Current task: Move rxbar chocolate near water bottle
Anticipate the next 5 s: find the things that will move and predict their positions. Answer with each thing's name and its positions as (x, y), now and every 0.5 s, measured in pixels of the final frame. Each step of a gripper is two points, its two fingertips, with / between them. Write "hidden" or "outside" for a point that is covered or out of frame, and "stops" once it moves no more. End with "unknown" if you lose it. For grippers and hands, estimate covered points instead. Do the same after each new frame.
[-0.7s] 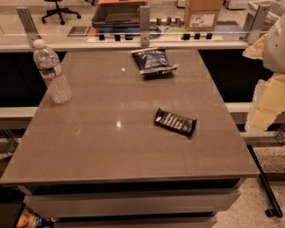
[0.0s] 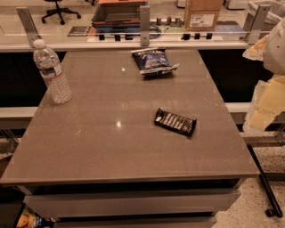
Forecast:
robot gripper: (244, 55)/(248, 132) (238, 67)/(235, 138) (232, 80)/(222, 144) (219, 91)/(205, 153) (204, 97)/(190, 157) (196, 100)/(182, 156) (188, 102)/(175, 155) (186, 103)/(173, 149) (180, 107)/(169, 141) (175, 112)/(168, 133) (173, 114)/(168, 129)

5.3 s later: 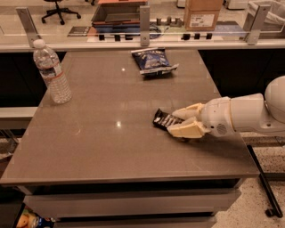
black rxbar chocolate bar: (173, 125) (171, 119) (159, 106) (141, 96) (120, 90) (109, 92) (98, 95) (91, 96) (88, 95) (90, 100) (92, 104)
robot gripper: (173, 114)/(168, 129) (171, 109)/(166, 123) (162, 96)/(155, 110) (146, 86)/(137, 99) (124, 81)/(115, 93) (112, 83)/(104, 95) (102, 86)/(93, 98) (96, 87)/(87, 99) (92, 86)/(83, 98) (91, 86)/(81, 101) (90, 86)/(78, 103)

